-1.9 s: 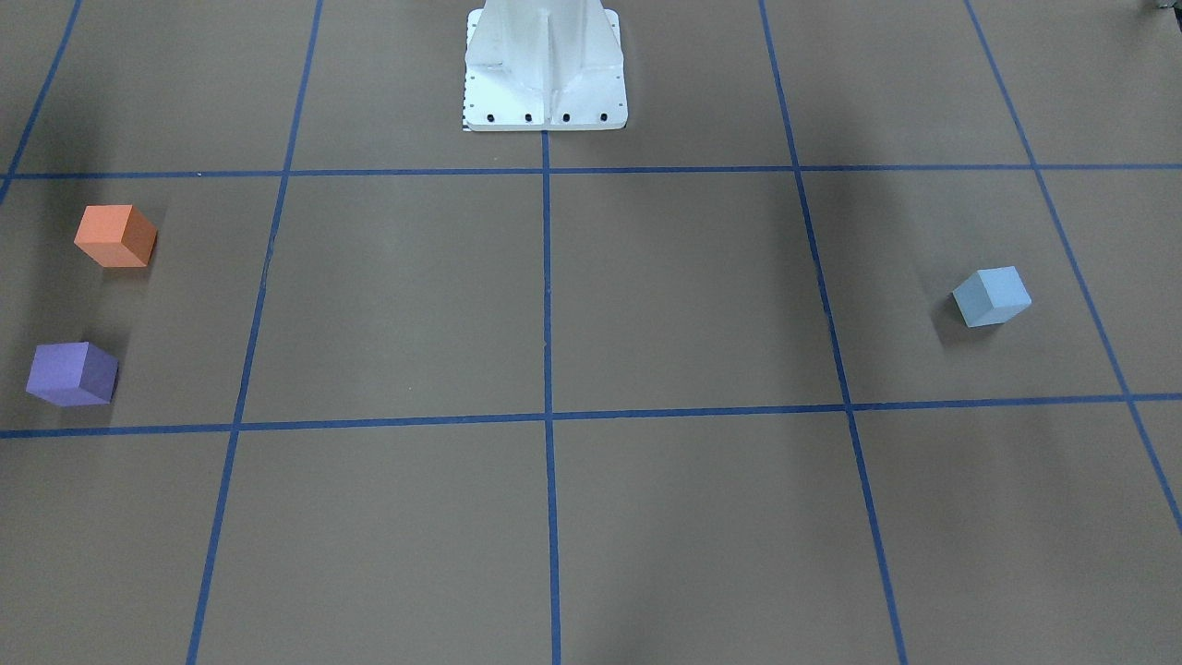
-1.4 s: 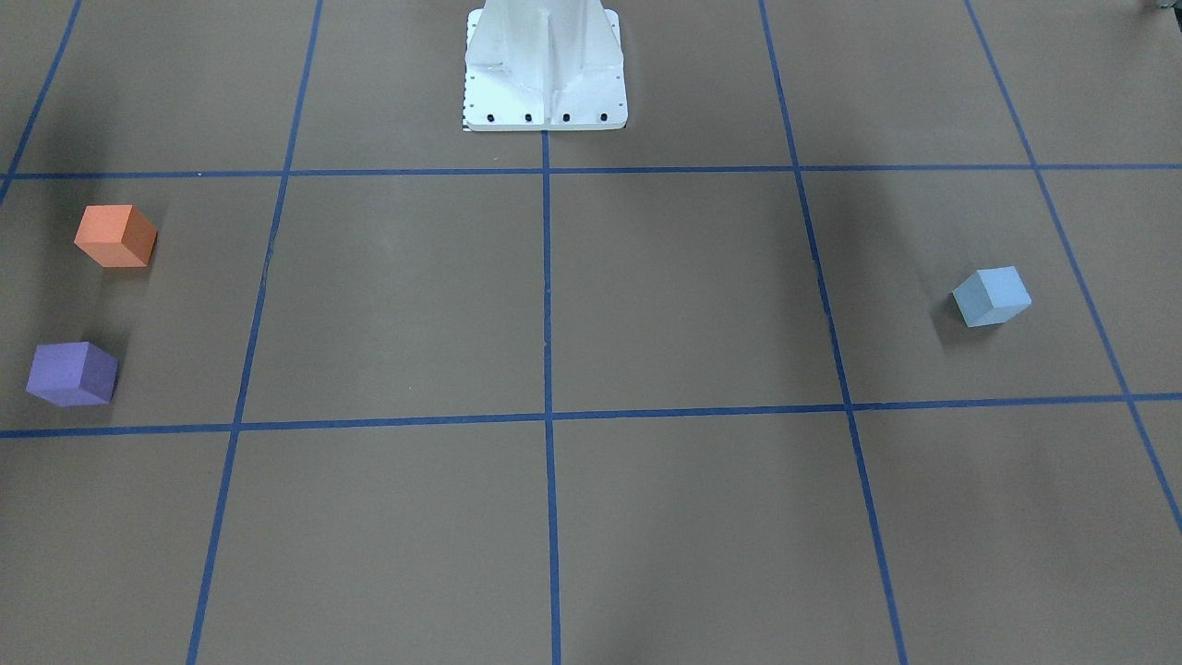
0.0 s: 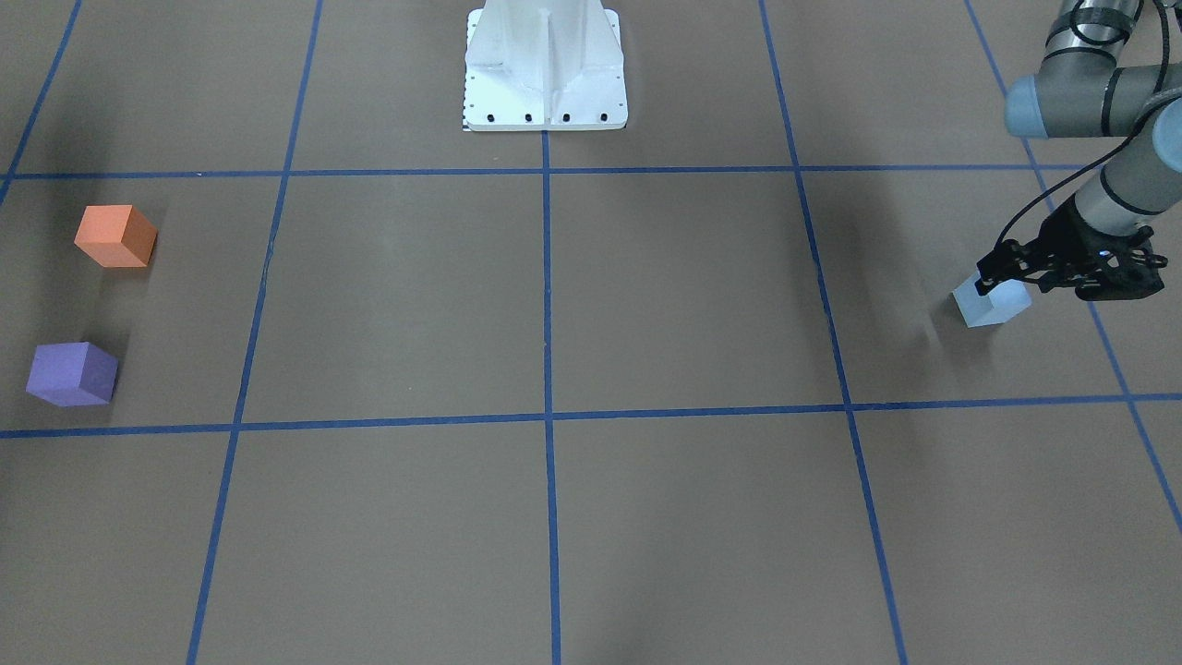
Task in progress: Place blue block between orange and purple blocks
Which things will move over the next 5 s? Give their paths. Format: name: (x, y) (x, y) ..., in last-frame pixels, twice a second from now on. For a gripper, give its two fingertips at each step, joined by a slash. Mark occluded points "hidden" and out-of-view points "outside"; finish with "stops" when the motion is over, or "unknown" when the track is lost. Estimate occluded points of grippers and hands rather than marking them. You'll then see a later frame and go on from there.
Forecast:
light blue block: (992, 297) (981, 298) (971, 299) (870, 294) (699, 286) (598, 284) (568, 287) (538, 291) (528, 292) stops
robot's left gripper: (1040, 291)/(981, 292) (1023, 287)/(966, 288) (992, 290)/(958, 289) (928, 287)/(892, 285) (731, 267)/(694, 263) (576, 272)/(541, 269) (554, 277)/(501, 276) (592, 281)/(524, 280) (785, 263)/(709, 252) (1091, 278)/(1004, 256) outside
robot's right gripper: outside outside outside outside outside outside outside outside outside (213, 244)/(135, 257) (436, 249)/(365, 256)

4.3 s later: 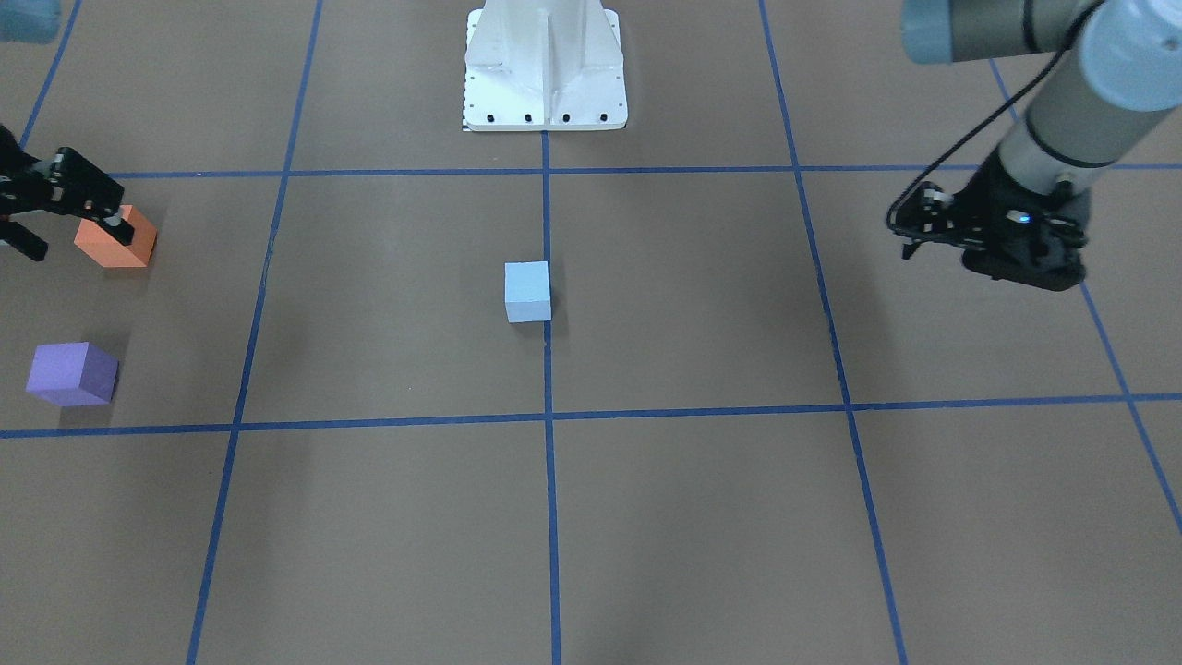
light blue block: (528, 292) (528, 292) (528, 292) (528, 292) (528, 292) (476, 300) (343, 322) (214, 320) (91, 293) (53, 287) (73, 293)
robot's left gripper: (987, 275)/(905, 255) outside/(1178, 245) outside outside outside outside outside stops
robot's right gripper: (126, 240)/(45, 255) (383, 242)/(311, 251) (513, 276)/(445, 281) (558, 288)/(494, 291) (552, 294)/(493, 296) (542, 297)/(503, 300) (428, 327)/(383, 332) (162, 324)/(112, 331) (46, 290)/(1, 292) (91, 290)/(50, 290) (116, 302)/(76, 304)

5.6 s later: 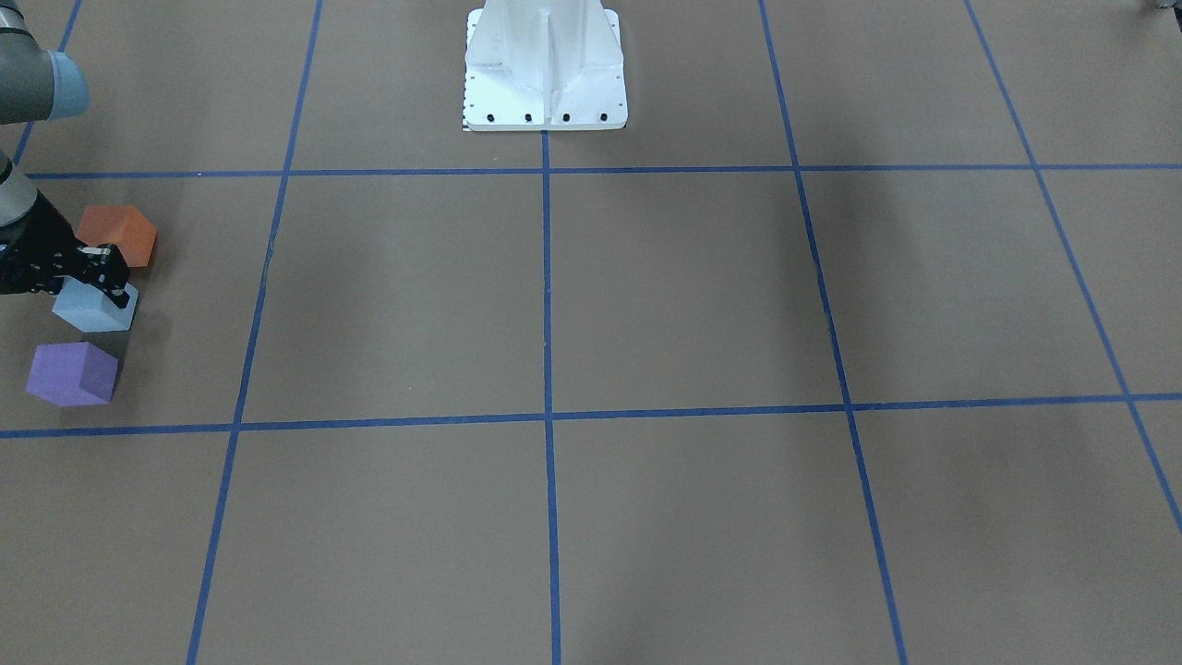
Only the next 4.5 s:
robot's right gripper: (131, 304)/(87, 307) (118, 282)/(50, 291) (11, 259)/outside outside outside stops

